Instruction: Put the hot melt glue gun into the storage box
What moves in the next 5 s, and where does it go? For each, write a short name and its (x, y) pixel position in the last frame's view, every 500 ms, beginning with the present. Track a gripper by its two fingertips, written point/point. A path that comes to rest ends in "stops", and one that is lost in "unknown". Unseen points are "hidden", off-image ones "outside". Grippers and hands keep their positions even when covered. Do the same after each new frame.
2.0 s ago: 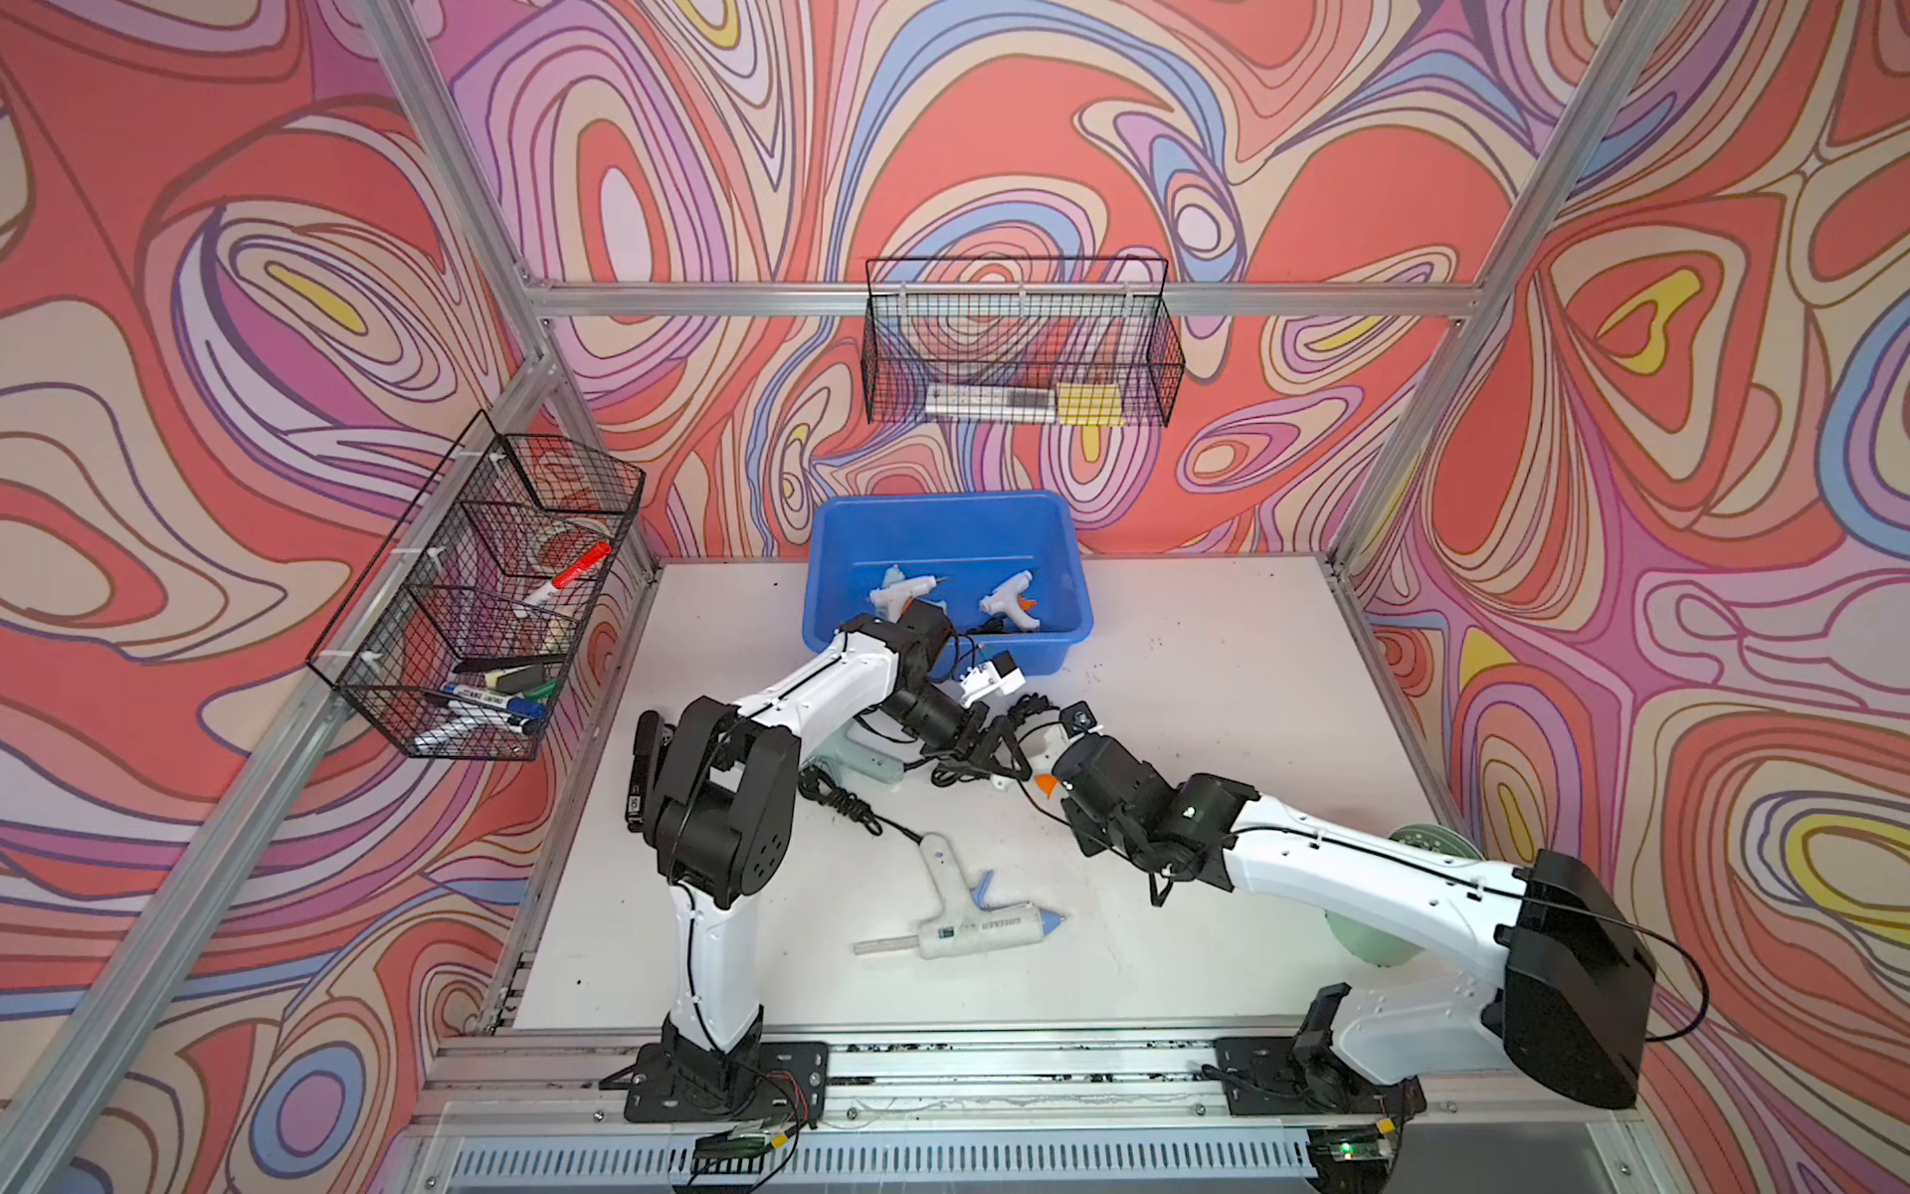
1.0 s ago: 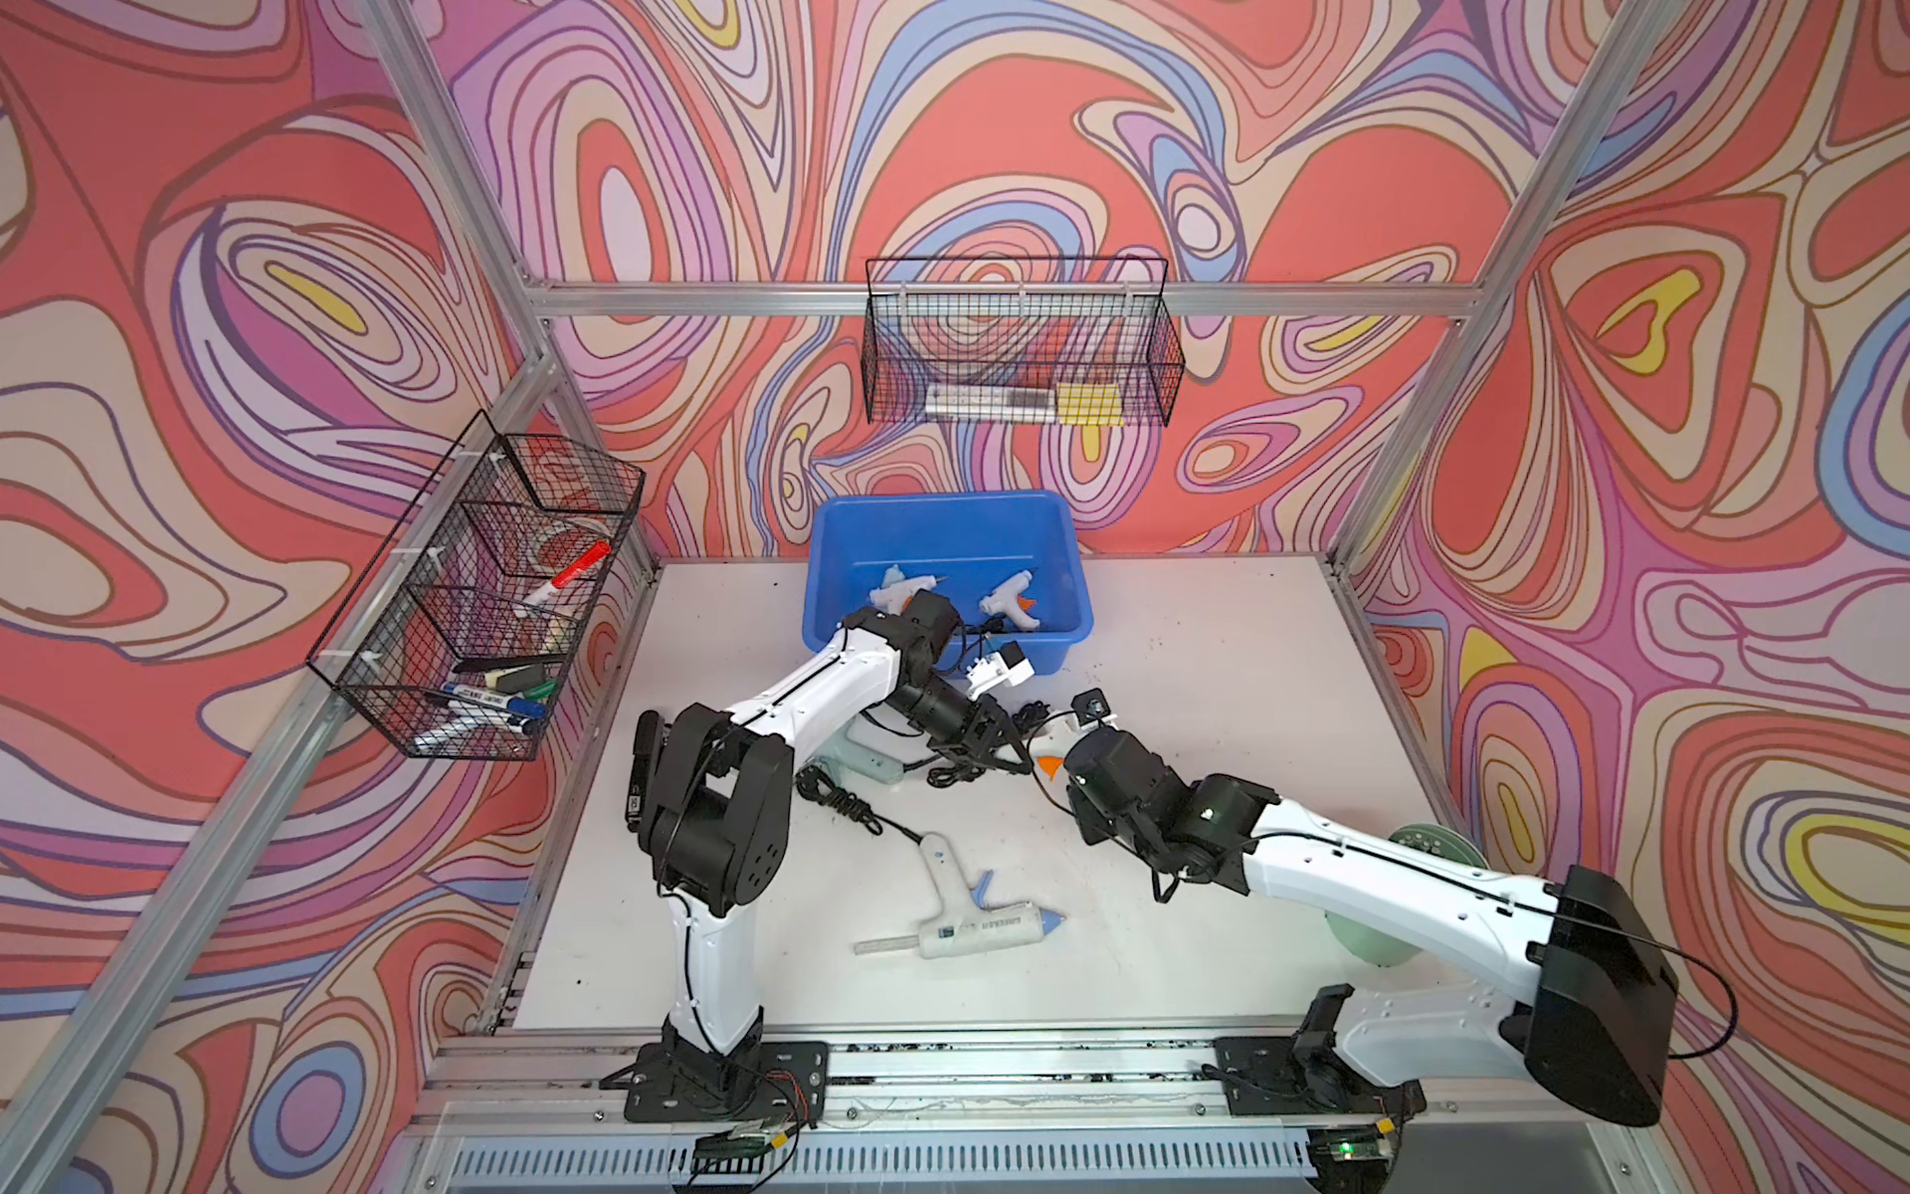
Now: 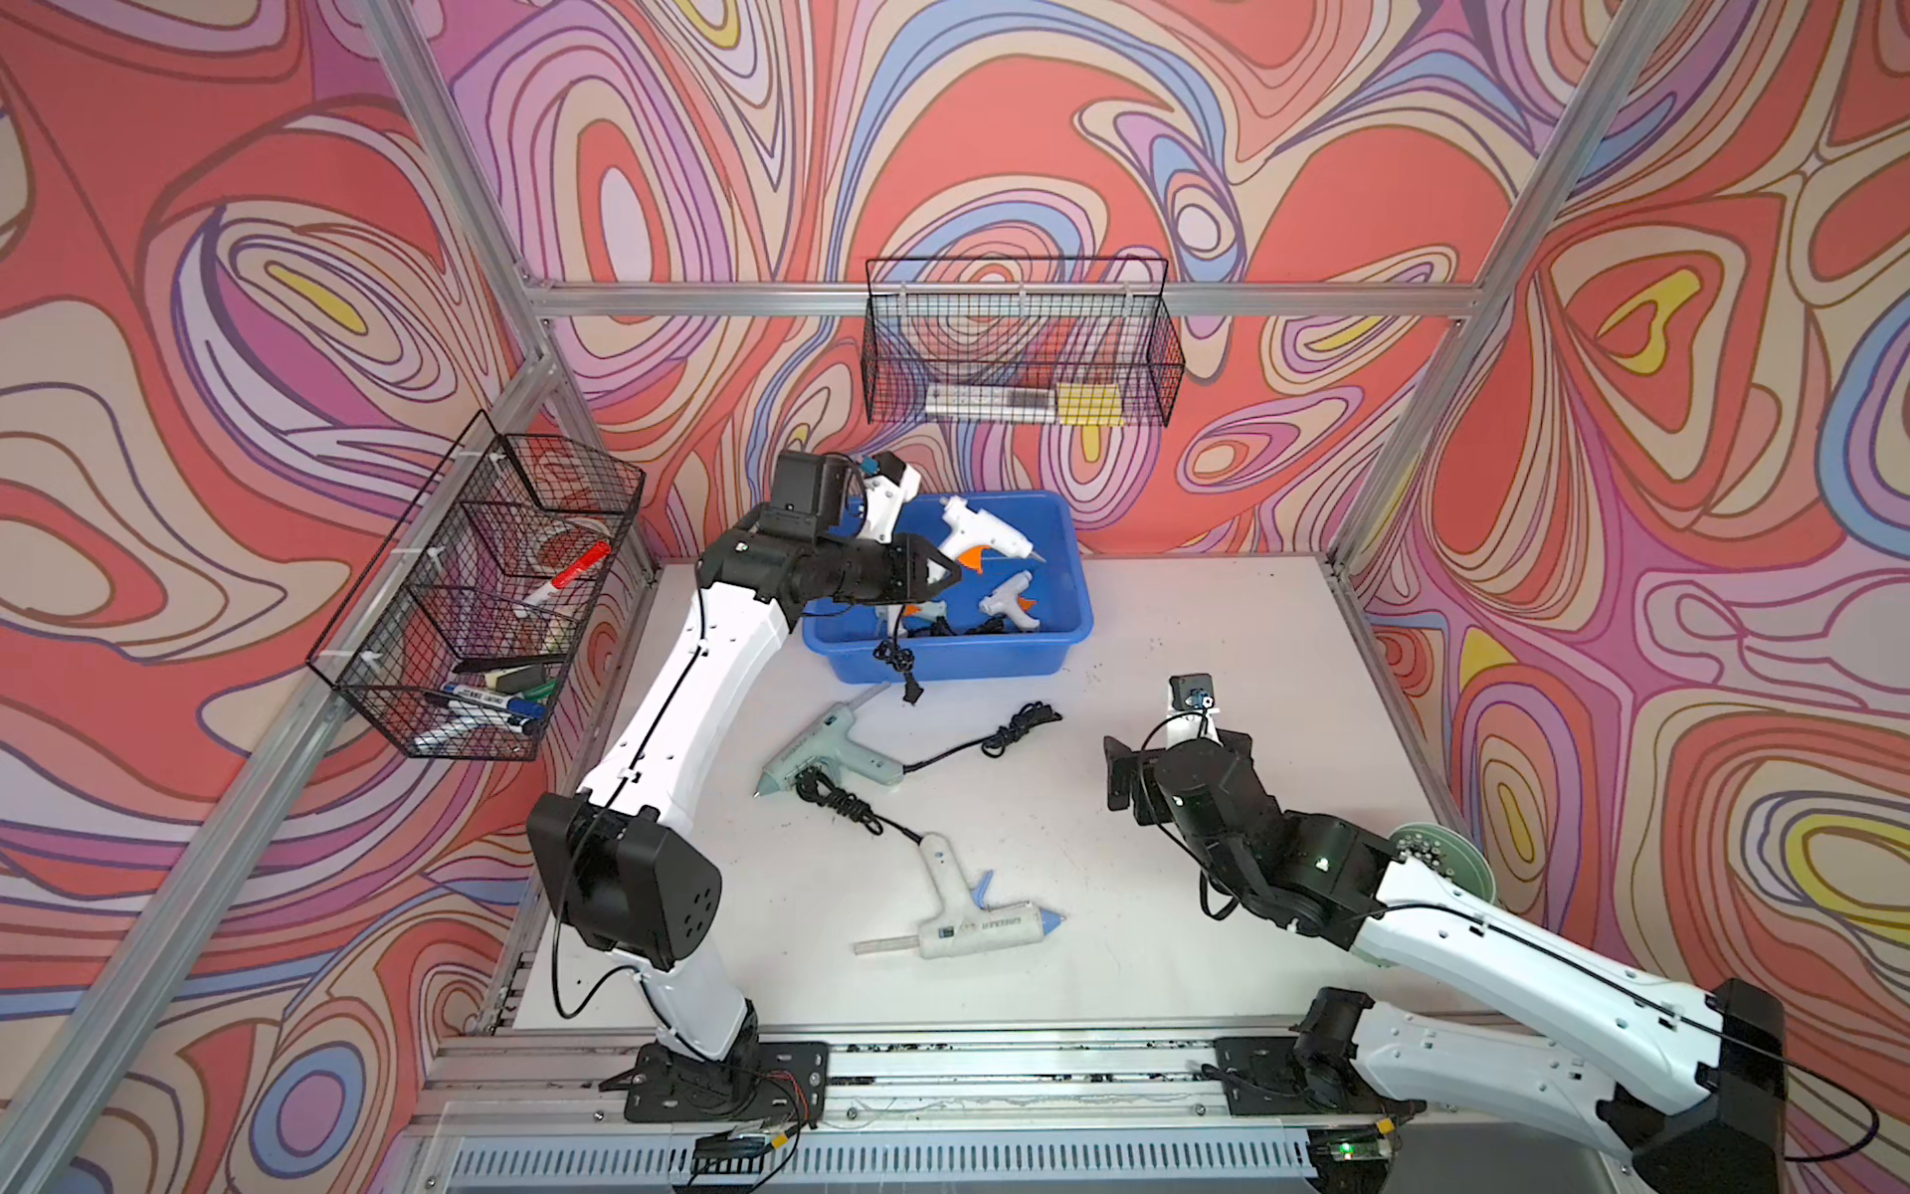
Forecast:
small white glue gun with orange trigger: (979, 534) (854, 457) (832, 457) (854, 469) (894, 512) (915, 553) (920, 572) (890, 573) stops
robot's left gripper: (944, 575)/(960, 574) (831, 507)/(850, 501) (803, 485)/(822, 476) (835, 496)/(852, 485) (885, 553)/(900, 542) (911, 598)/(924, 588) (904, 604)/(926, 589) (880, 600)/(921, 577) (817, 543)/(874, 518) (761, 644)/(832, 612) (710, 726)/(781, 679)
robot's right gripper: (1111, 741)/(1196, 731) (1111, 742)/(1196, 731) (1105, 742)/(1190, 731) (1102, 744)/(1186, 732) (1101, 747)/(1184, 736) (1094, 752)/(1176, 740) (1086, 758)/(1167, 745) (1084, 760)/(1165, 747) (1058, 779)/(1133, 761) (982, 836)/(1037, 810) (940, 841)/(979, 815)

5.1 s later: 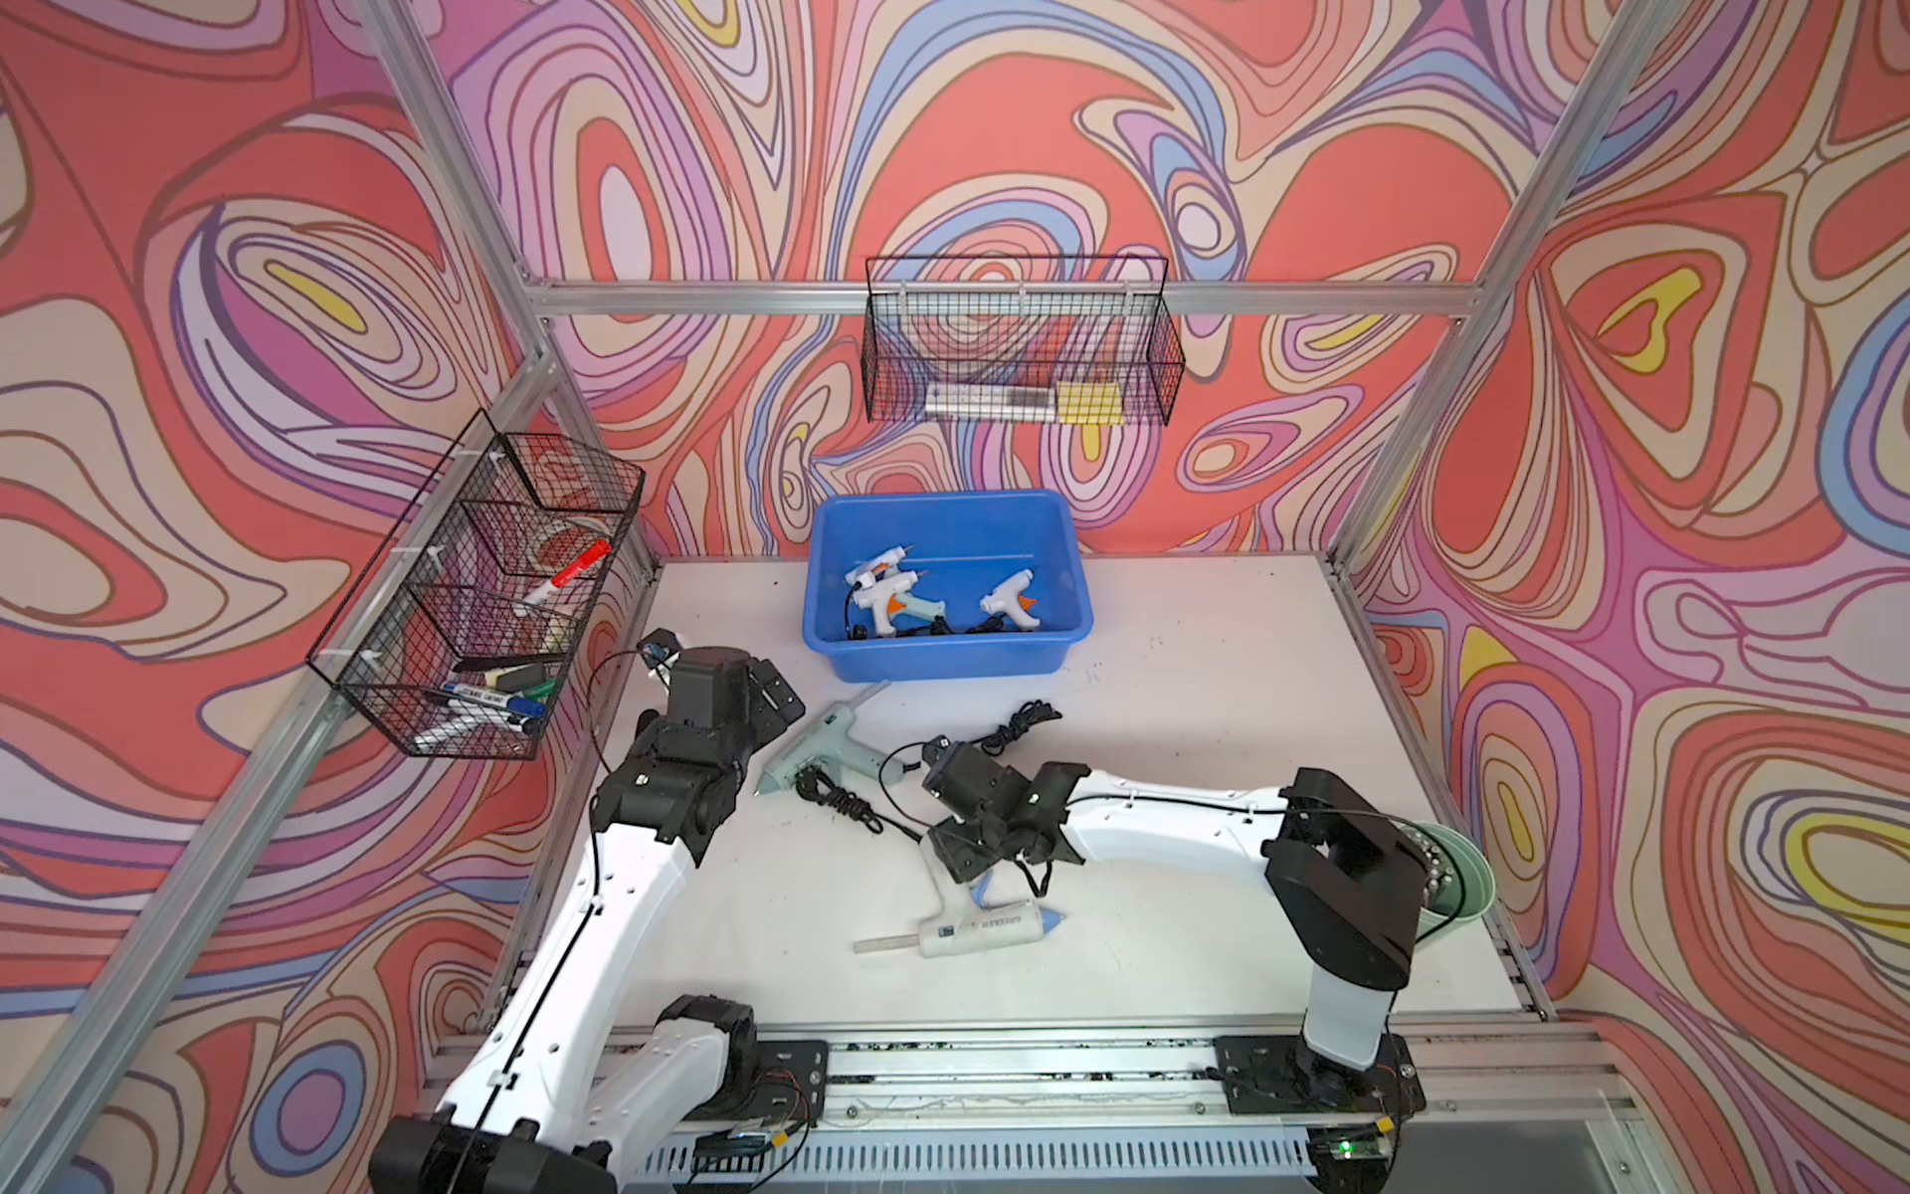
large white glue gun with blue tip: (964, 913) (971, 909) (985, 900) (1000, 839) (1010, 731) (1000, 641) (988, 618) stops
robot's left gripper: (702, 728)/(773, 680) (687, 736)/(759, 686) (683, 741)/(755, 690) (679, 742)/(752, 691) (681, 751)/(753, 700) stops
robot's right gripper: (940, 852)/(978, 826) (931, 888)/(964, 868) (949, 879)/(972, 865) (979, 788)/(1005, 772) (1001, 675)/(1030, 662) (992, 578)/(1021, 570) (967, 575)/(991, 567) (976, 544)/(1001, 538) (978, 553)/(1001, 548) (973, 573)/(995, 569) (975, 575)/(997, 573)

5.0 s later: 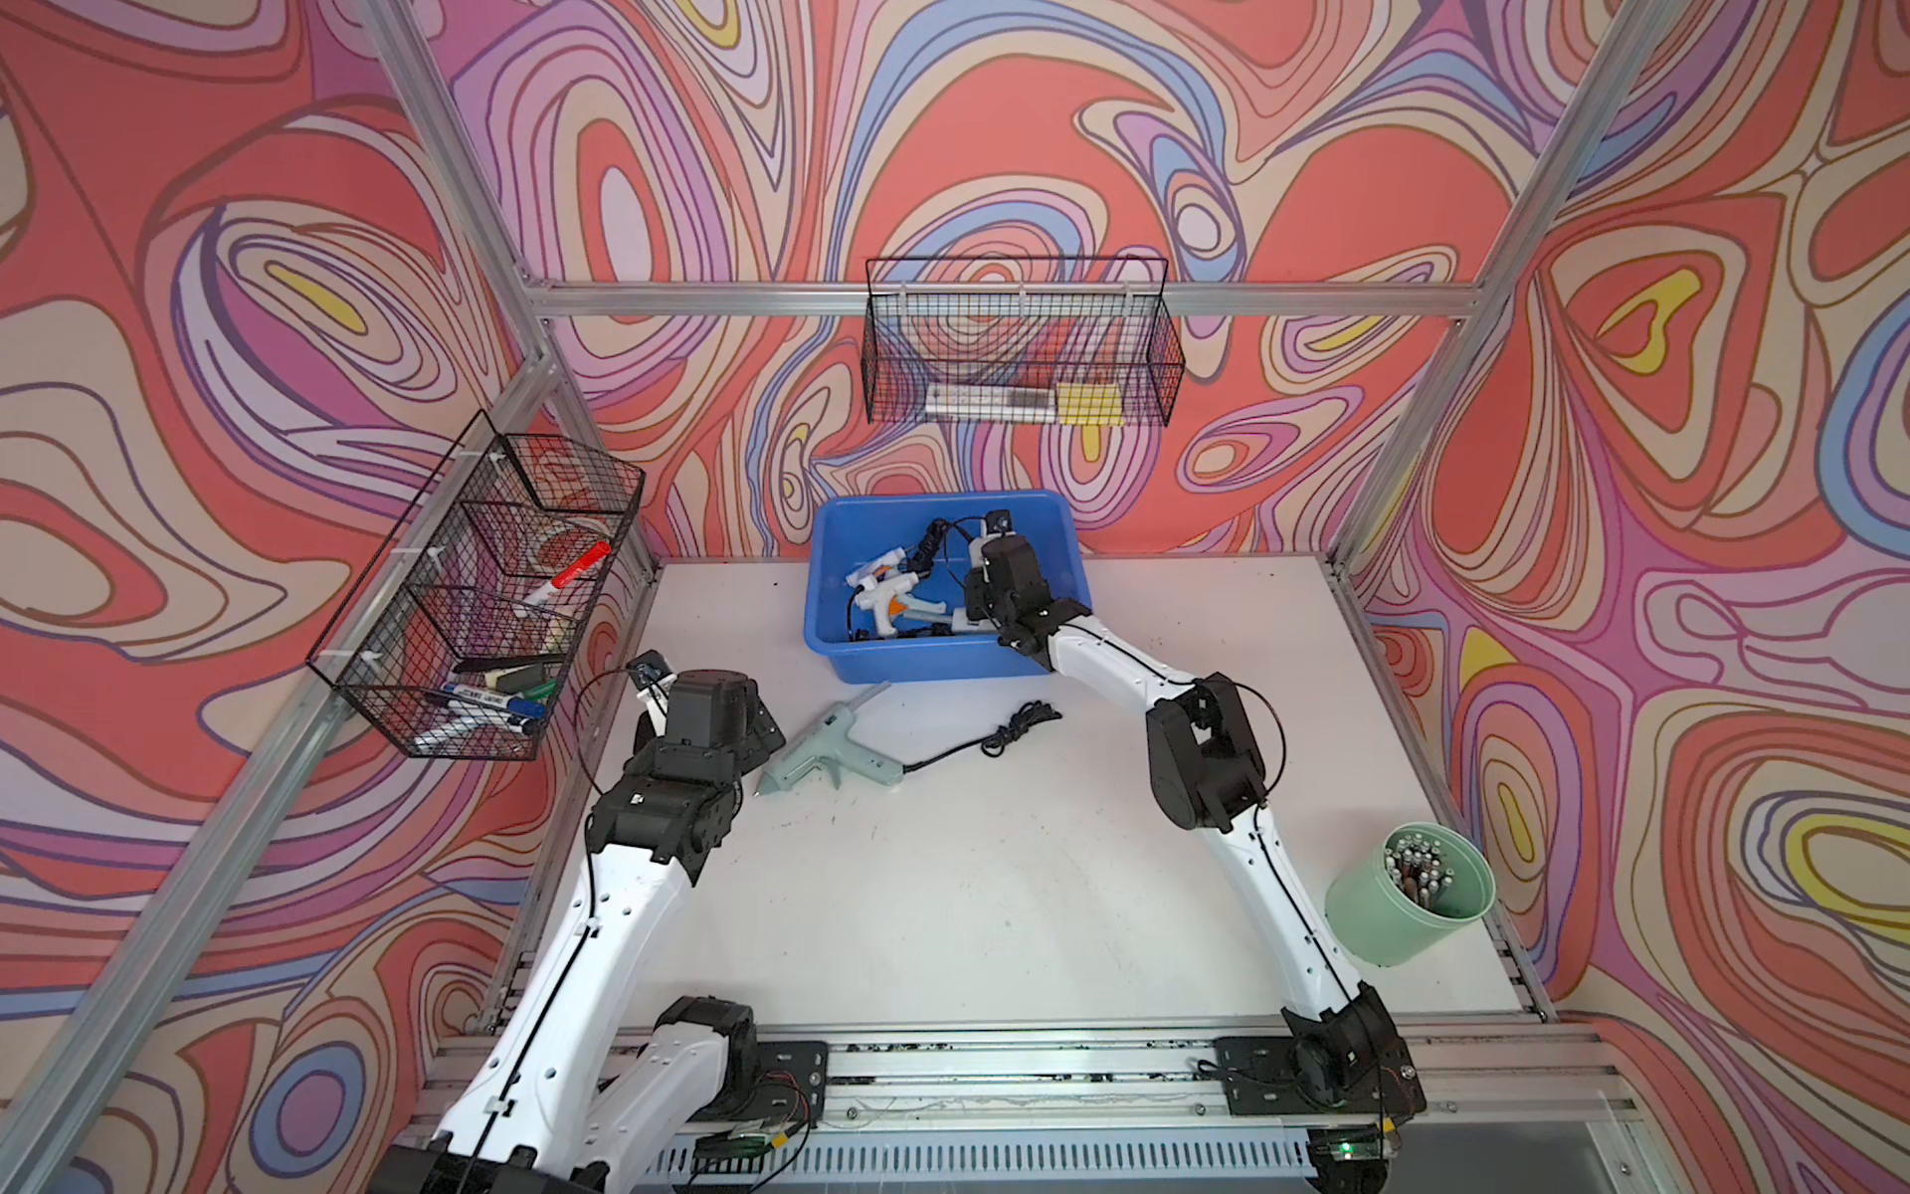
pale green glue gun: (830, 749) (830, 749) (830, 749) (830, 749) (830, 749) (830, 749) (830, 749) (830, 749) (830, 763) (841, 690) (857, 584)
robot's right gripper: (975, 575)/(997, 573) (976, 584)/(1015, 578) (966, 558)/(1021, 547) (929, 583)/(983, 560) (856, 740)/(894, 703) (868, 782)/(900, 744) (865, 783)/(892, 748) (867, 779)/(887, 752) (869, 789)/(883, 769) (892, 718)/(911, 697) (908, 626)/(931, 606)

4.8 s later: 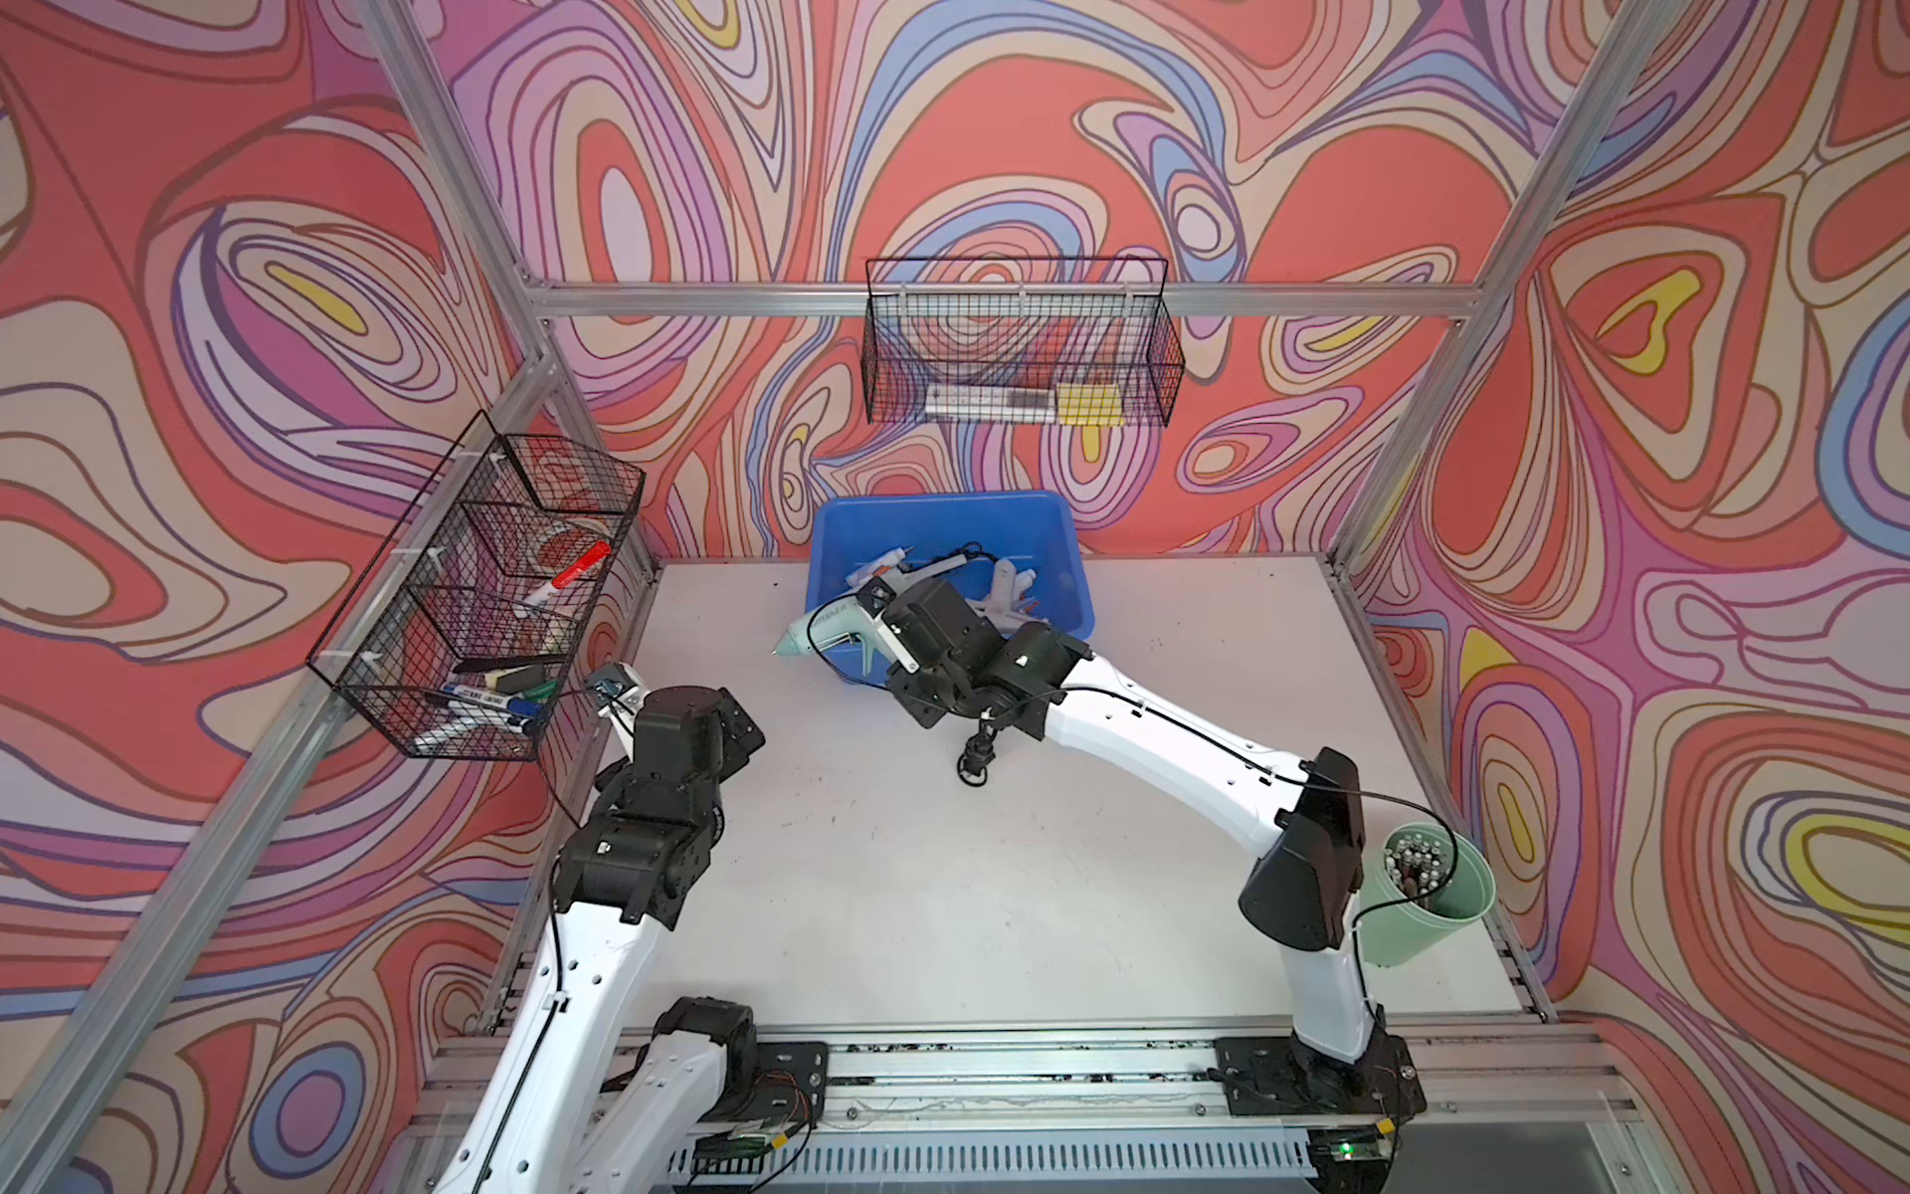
pale green glue gun: (854, 624) (863, 525) (885, 518) (906, 528) (927, 543) (945, 556) (956, 558) (960, 551) (961, 564) stops
robot's left gripper: (641, 756)/(720, 702) (720, 721)/(795, 686) (897, 703)/(958, 717) (887, 684)/(951, 702) (872, 685)/(940, 701) (861, 685)/(930, 700) stops
robot's right gripper: (905, 671)/(926, 651) (911, 581)/(935, 562) (921, 573)/(944, 555) (977, 546)/(1000, 534) (981, 565)/(1002, 554) (985, 593)/(1006, 583) (1000, 591)/(1020, 582) (990, 590)/(1010, 582) (979, 597)/(1008, 587) (971, 591)/(1019, 574) (1008, 570)/(1066, 554)

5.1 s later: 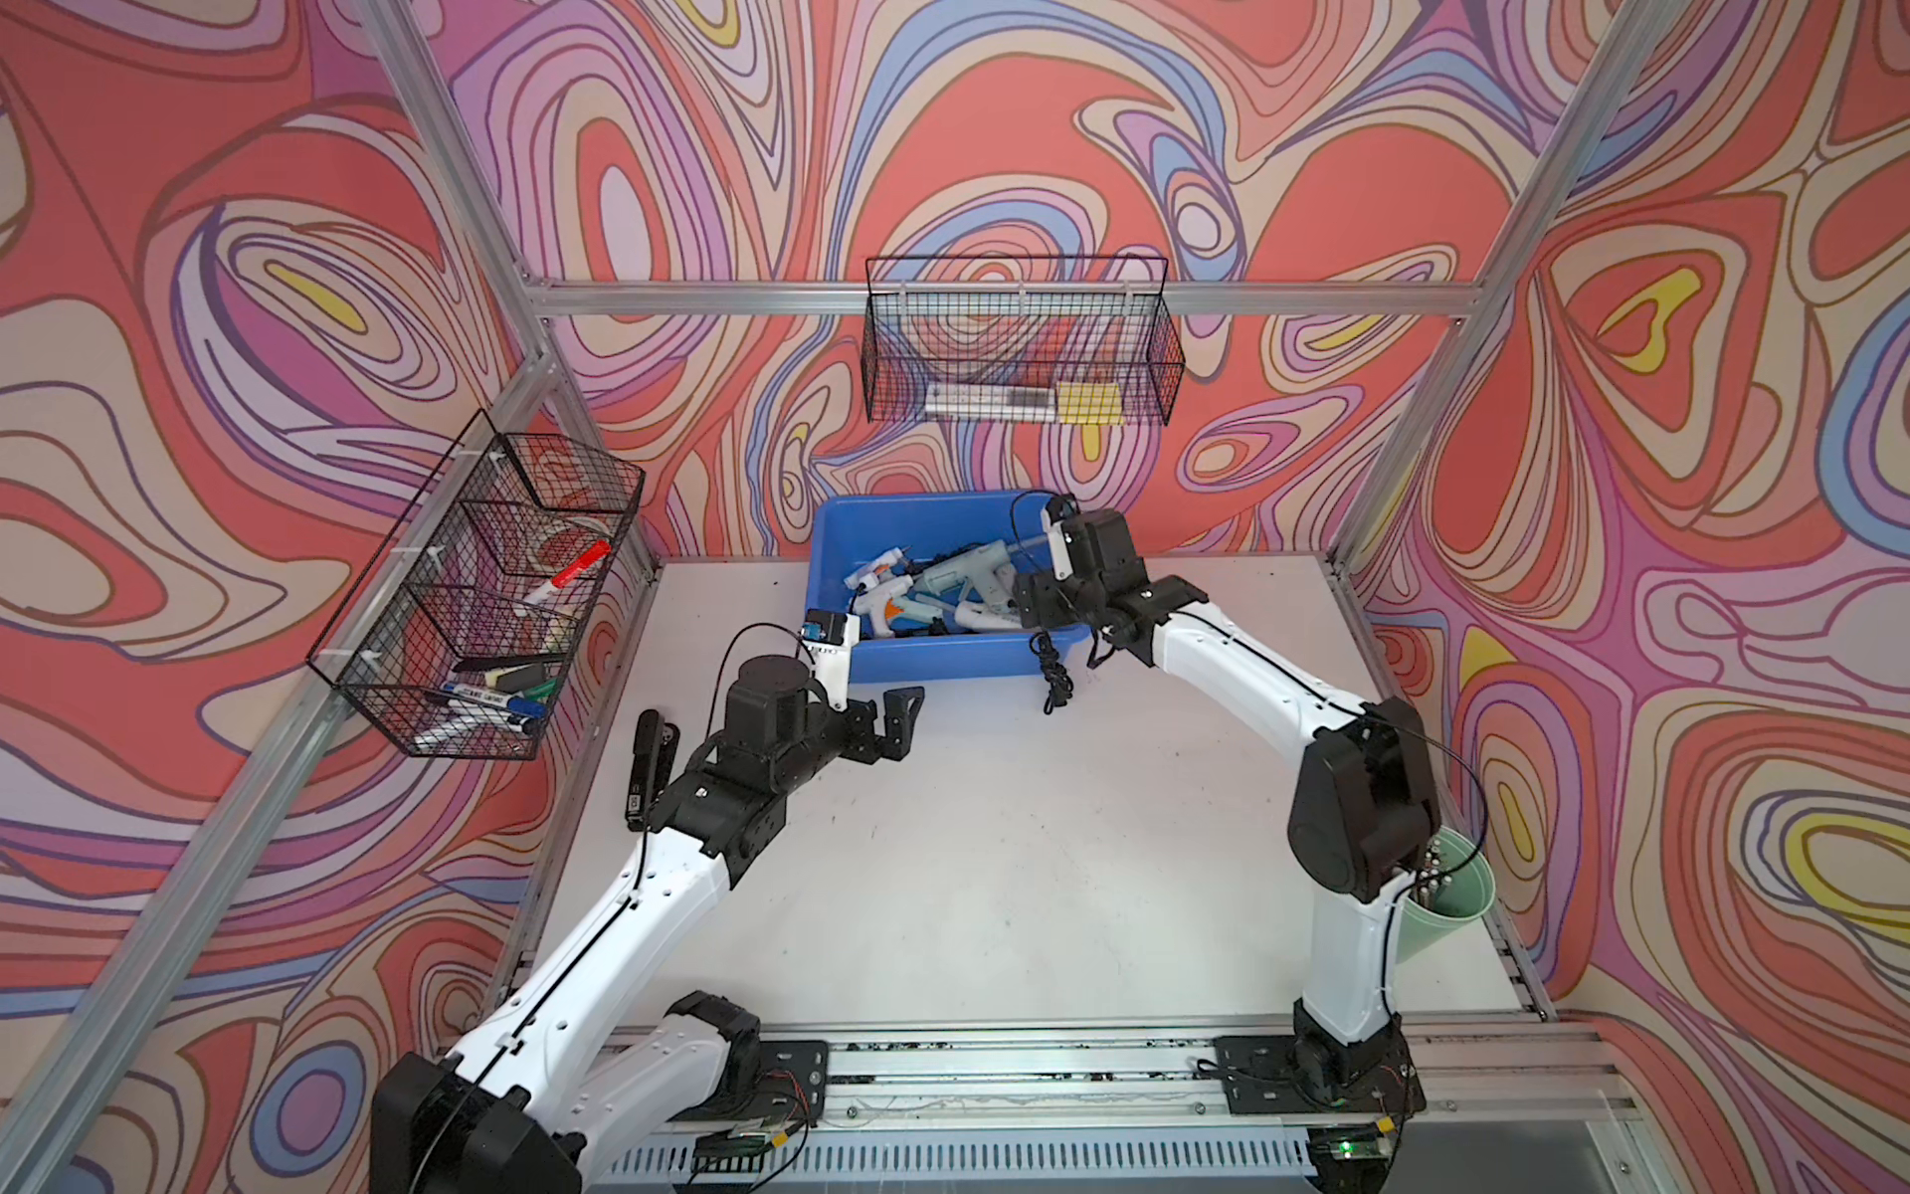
robot's left gripper: (850, 679)/(922, 694) (847, 678)/(920, 693) (837, 676)/(912, 691) (836, 676)/(911, 691) (830, 675)/(906, 691) (827, 677)/(903, 693) (825, 676)/(902, 692) (760, 703)/(844, 699) (731, 778)/(813, 769) (706, 764)/(787, 758) (726, 745)/(800, 742)
robot's right gripper: (1017, 592)/(1077, 577) (1013, 666)/(1064, 650) (1032, 675)/(1044, 671) (1009, 601)/(1020, 598) (974, 586)/(984, 583) (982, 600)/(997, 596) (996, 617)/(1042, 604) (1069, 632)/(1143, 624) (1155, 728)/(1233, 728) (1188, 698)/(1264, 701) (1201, 688)/(1273, 690)

